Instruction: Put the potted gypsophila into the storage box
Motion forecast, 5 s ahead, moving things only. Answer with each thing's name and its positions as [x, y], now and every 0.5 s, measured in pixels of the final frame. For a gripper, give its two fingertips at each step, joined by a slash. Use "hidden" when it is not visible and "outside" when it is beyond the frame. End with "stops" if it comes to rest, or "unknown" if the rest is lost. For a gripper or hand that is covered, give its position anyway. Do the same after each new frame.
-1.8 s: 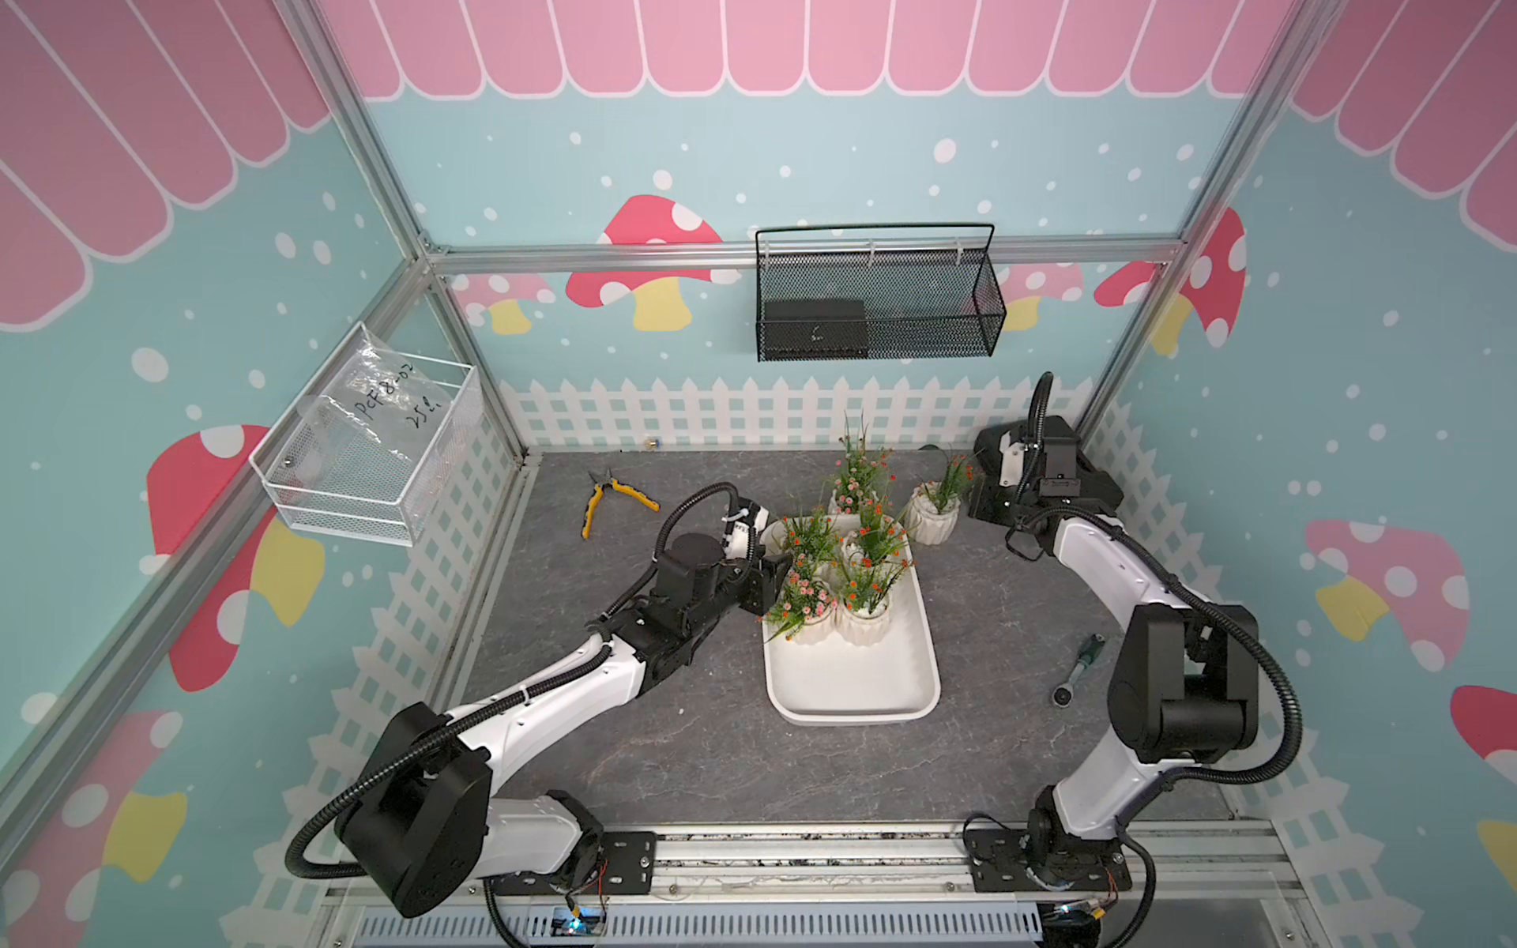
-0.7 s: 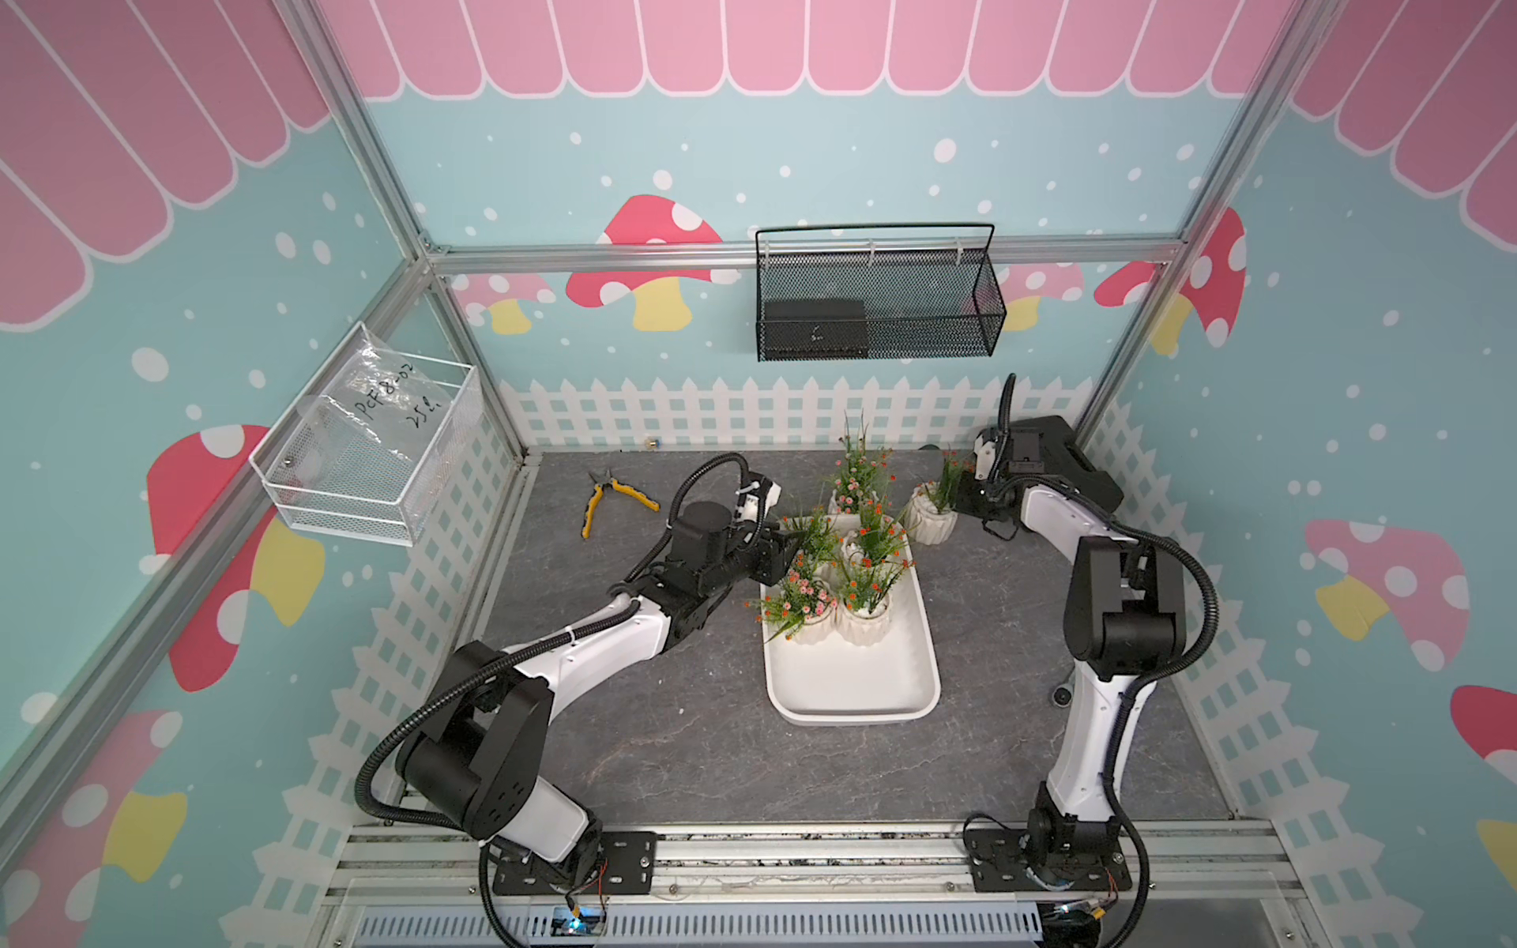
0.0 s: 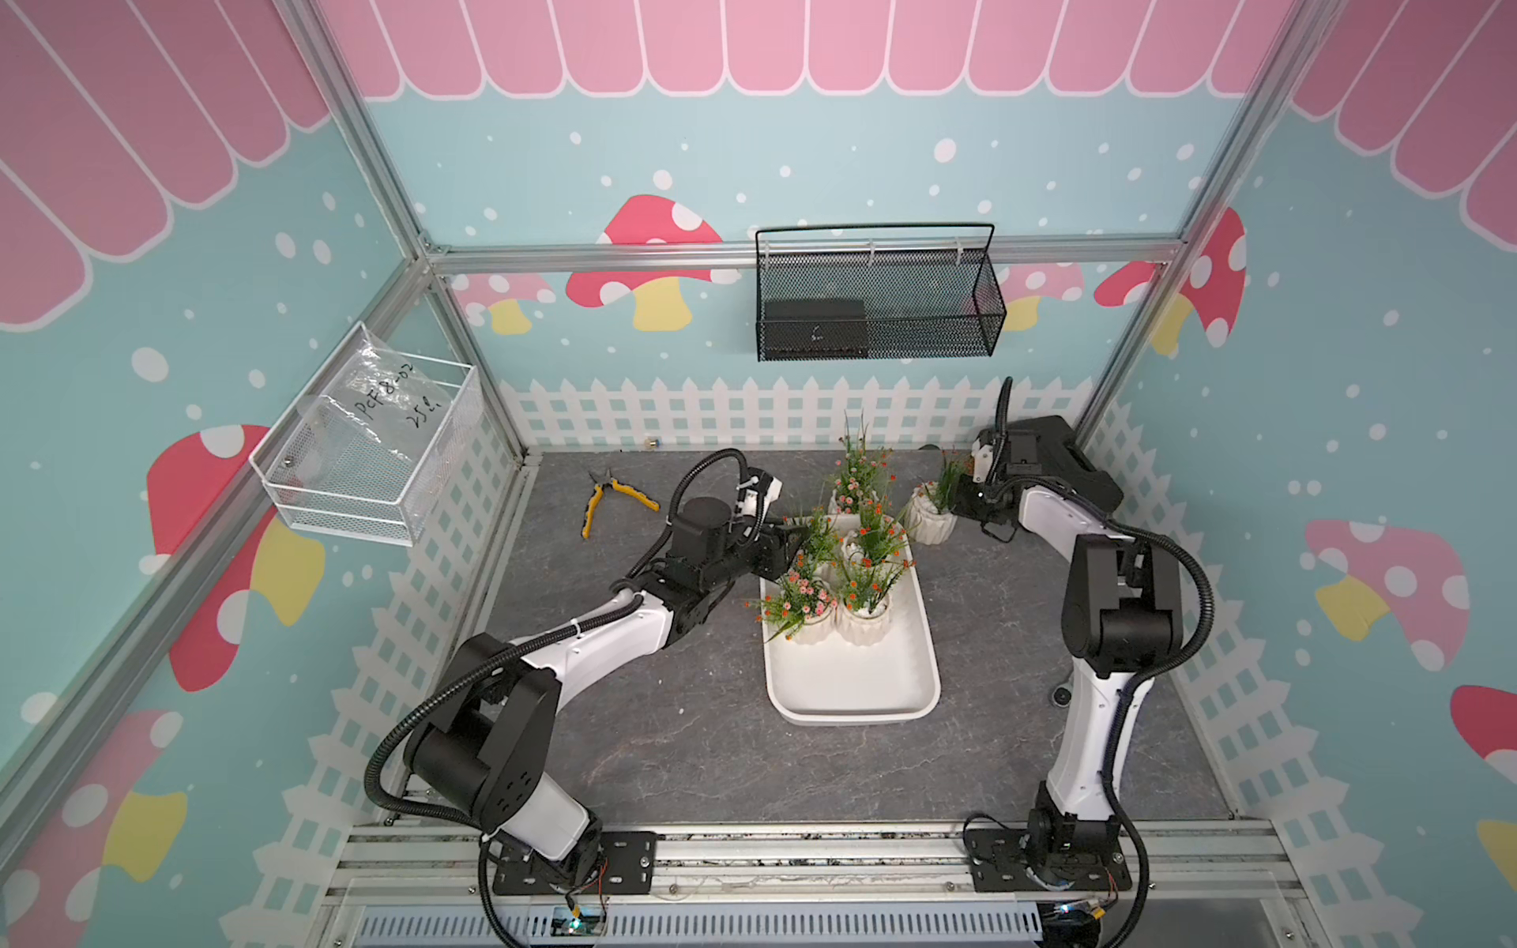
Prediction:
white potted plant with red flowers: [939, 505] [941, 502] [948, 518] [956, 529] [967, 527] [975, 539] [961, 567] [911, 609] [855, 651] [827, 659] [813, 661]
robot's left gripper: [784, 523]/[807, 531] [784, 522]/[806, 530] [781, 527]/[803, 535] [771, 539]/[793, 548] [760, 553]/[782, 562] [757, 563]/[779, 573] [762, 586]/[782, 600] [767, 601]/[785, 618] [762, 614]/[780, 631] stops
robot's right gripper: [949, 499]/[959, 502] [953, 497]/[959, 499] [960, 514]/[966, 516] [973, 522]/[979, 524] [987, 523]/[993, 524] [993, 534]/[999, 535] [981, 560]/[986, 560] [923, 602]/[928, 601] [864, 645]/[869, 641] [835, 648]/[840, 644] [824, 645]/[828, 642]

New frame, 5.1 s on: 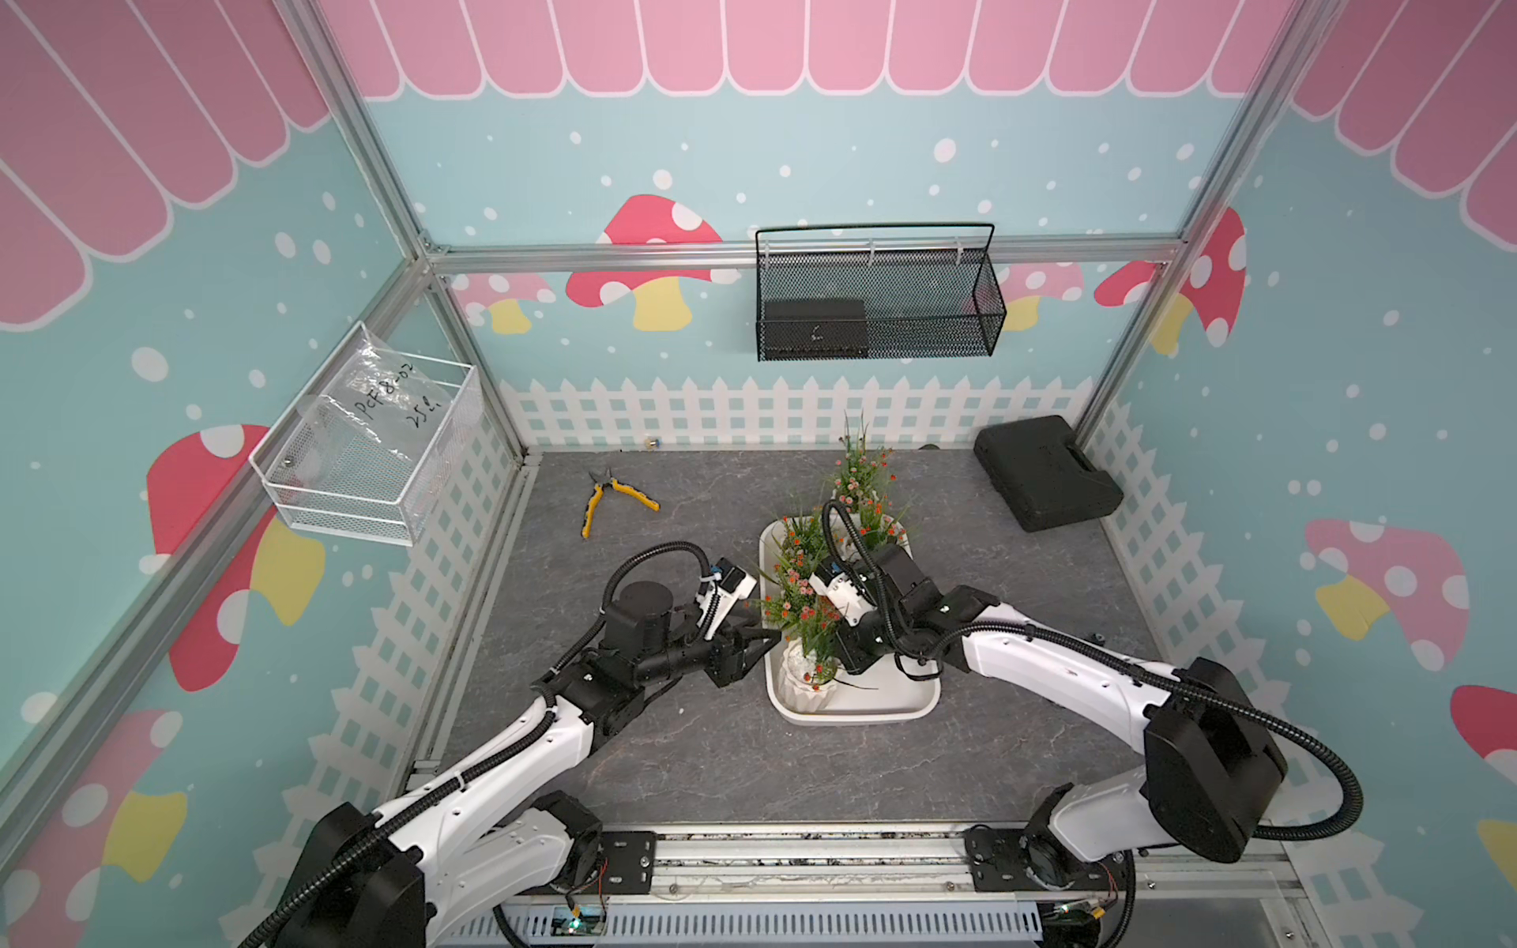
robot's left gripper: [761, 619]/[779, 636] [761, 619]/[780, 636] [757, 614]/[777, 631] [743, 604]/[765, 617] [733, 570]/[759, 578] [724, 545]/[750, 547] [729, 541]/[753, 543] stops
robot's right gripper: [823, 646]/[828, 643] [820, 643]/[828, 637] [826, 632]/[838, 622] [878, 575]/[897, 566] [914, 493]/[937, 493] [906, 470]/[929, 474] [905, 480]/[923, 485] [881, 490]/[897, 494] [868, 492]/[883, 496] stops

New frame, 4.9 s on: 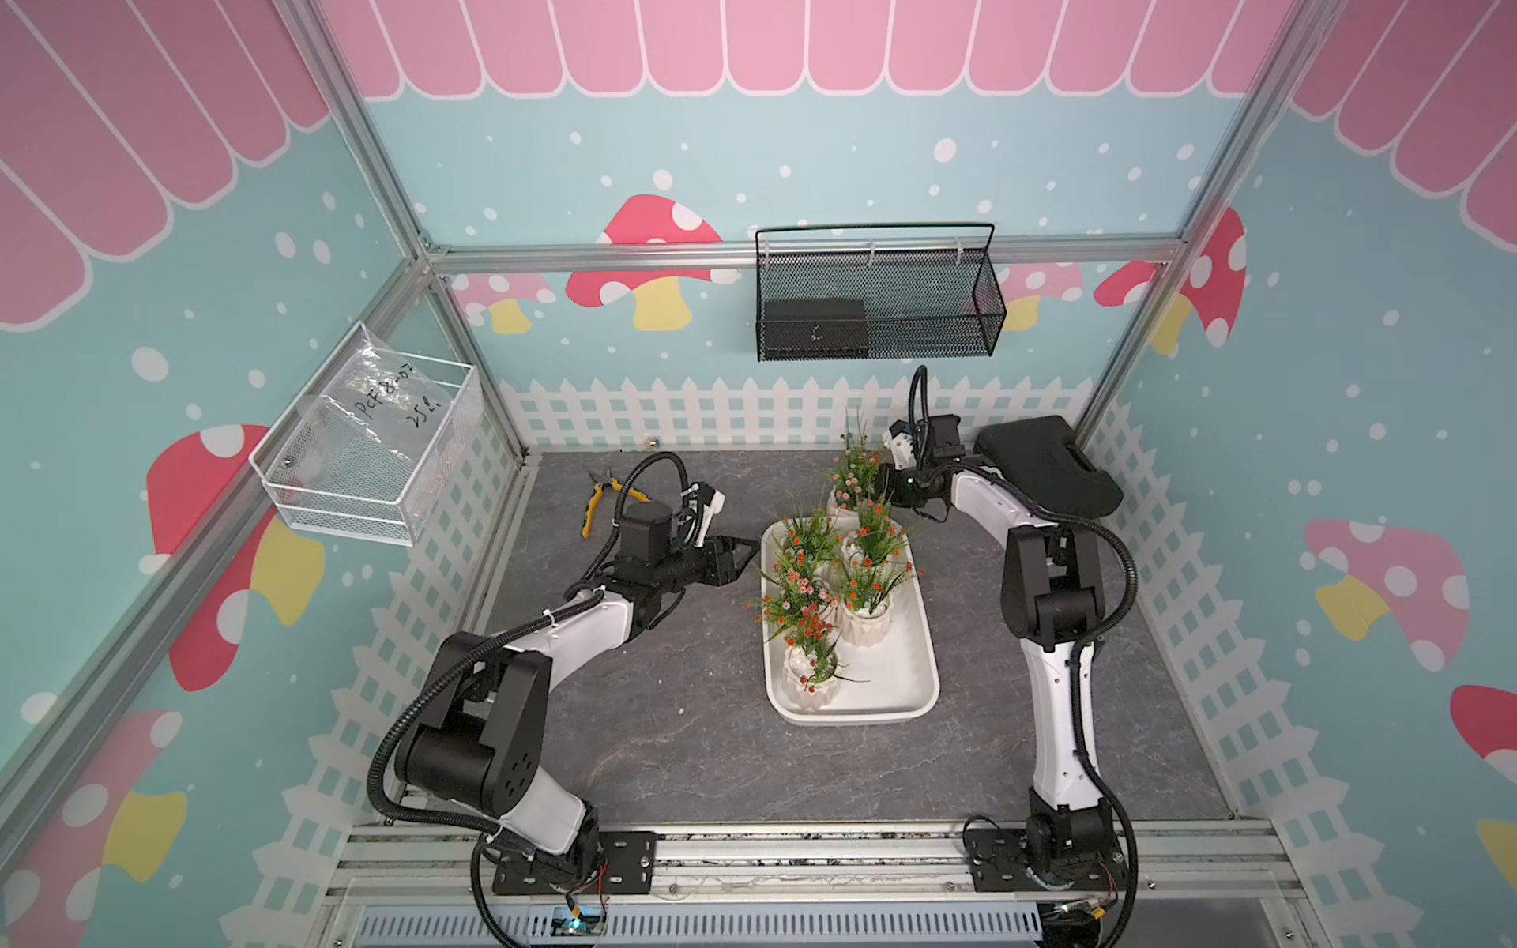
white potted plant with pink flowers: [853, 486] [855, 485] [856, 483] [863, 485] [880, 480] [899, 475] [914, 480] [929, 498] [941, 538] [942, 573] [931, 603]
robot's left gripper: [736, 543]/[757, 546] [737, 543]/[757, 546] [737, 543]/[758, 546] [737, 538]/[758, 541] [740, 533]/[760, 537] [746, 543]/[767, 551] [758, 560]/[780, 574] [768, 569]/[789, 587] [785, 587]/[805, 609] [794, 598]/[812, 624] [794, 619]/[809, 649]
robot's right gripper: [860, 490]/[872, 493] [865, 485]/[872, 486] [867, 484]/[872, 485] [876, 489]/[880, 490] [894, 475]/[898, 475] [915, 477]/[919, 477] [930, 482]/[935, 482] [946, 496]/[950, 496] [961, 532]/[966, 531] [960, 565]/[964, 564] [957, 603]/[961, 602]

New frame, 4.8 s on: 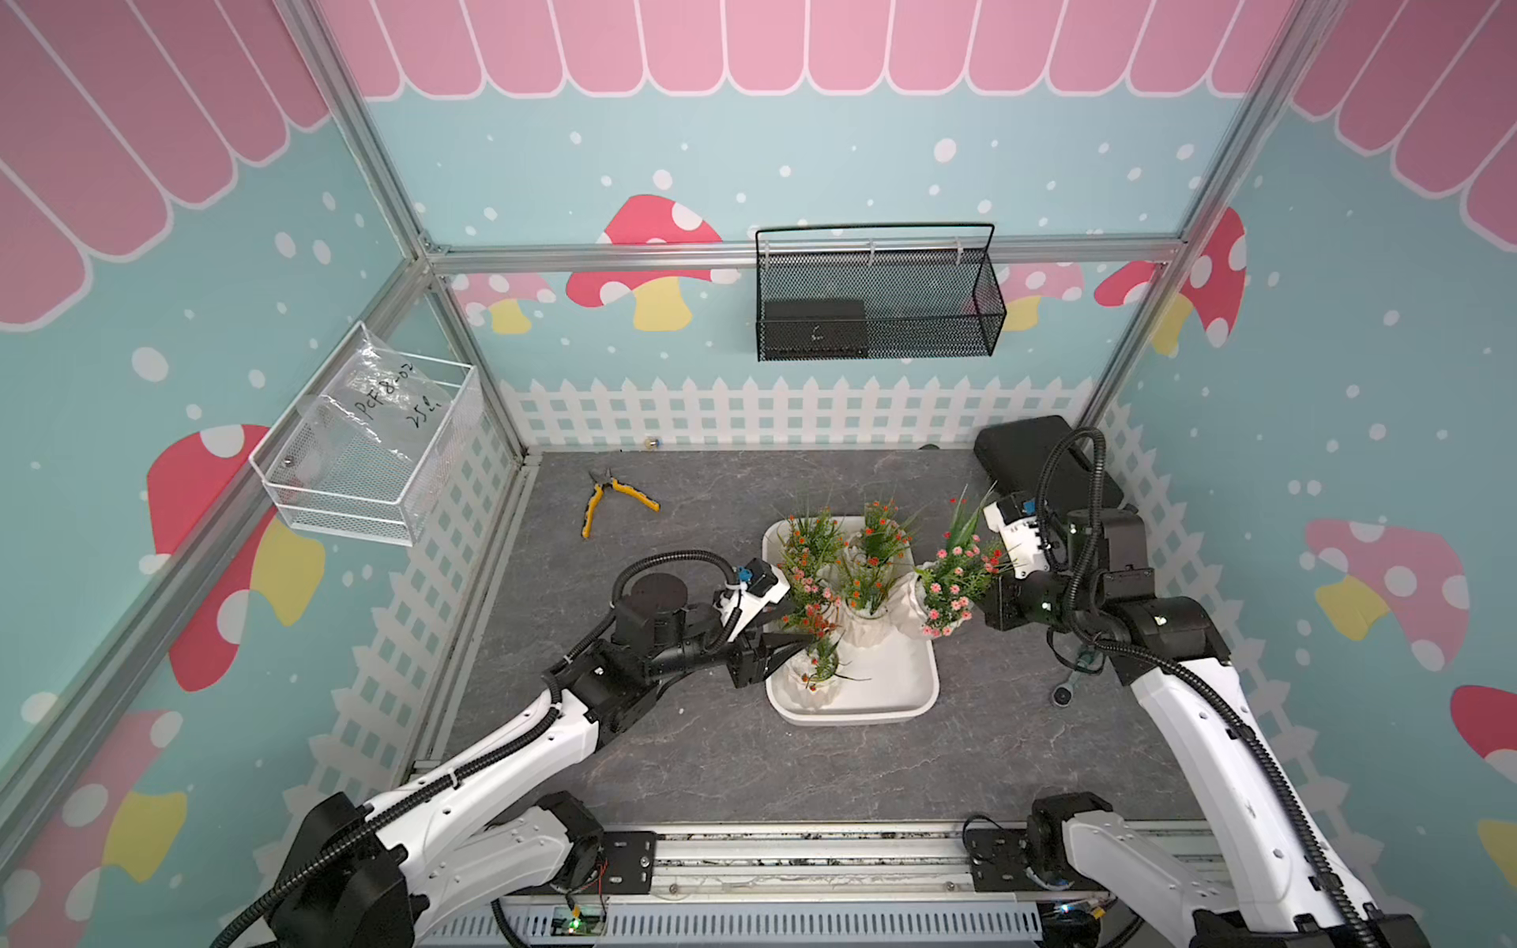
white potted plant with pink flowers: [939, 590] [920, 622] [902, 649] [887, 657] [878, 660] stops
robot's left gripper: [795, 609]/[811, 639] [795, 619]/[810, 649] [793, 622]/[808, 653] [794, 623]/[809, 654] [792, 622]/[808, 652] [789, 614]/[807, 644] [733, 566]/[770, 593] [552, 582]/[616, 564] [537, 593]/[596, 571] [557, 581]/[615, 564] [565, 568]/[623, 555]
robot's right gripper: [960, 582]/[964, 580] [937, 621]/[941, 620] [918, 639]/[922, 637] [902, 646]/[906, 644] [895, 647]/[899, 646] [892, 631]/[911, 624] [926, 557]/[968, 548] [983, 541]/[1037, 547] [987, 565]/[1044, 567] [974, 576]/[1030, 570] [968, 578]/[1027, 568]

